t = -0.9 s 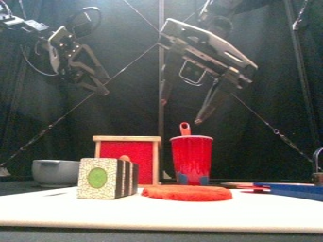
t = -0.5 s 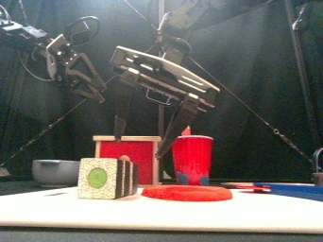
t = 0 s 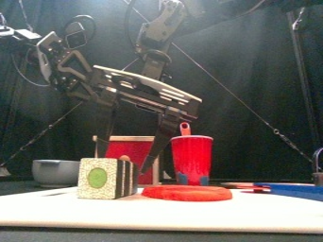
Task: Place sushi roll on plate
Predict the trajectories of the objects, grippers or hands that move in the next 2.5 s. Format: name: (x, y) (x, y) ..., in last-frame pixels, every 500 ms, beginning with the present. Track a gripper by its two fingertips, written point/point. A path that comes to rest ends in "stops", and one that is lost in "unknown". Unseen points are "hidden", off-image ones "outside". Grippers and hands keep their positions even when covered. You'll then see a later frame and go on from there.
toy sushi roll: (110, 178) (110, 178) (129, 146) (166, 131) (230, 140) (268, 145)
left gripper: (99, 87)/(97, 103) (98, 85)/(95, 102) (97, 82)/(96, 100) stops
right gripper: (100, 163)/(141, 174) (99, 176)/(142, 184) (115, 146)/(151, 153) (151, 132)/(181, 137) (216, 139)/(240, 142) (254, 144)/(274, 145)

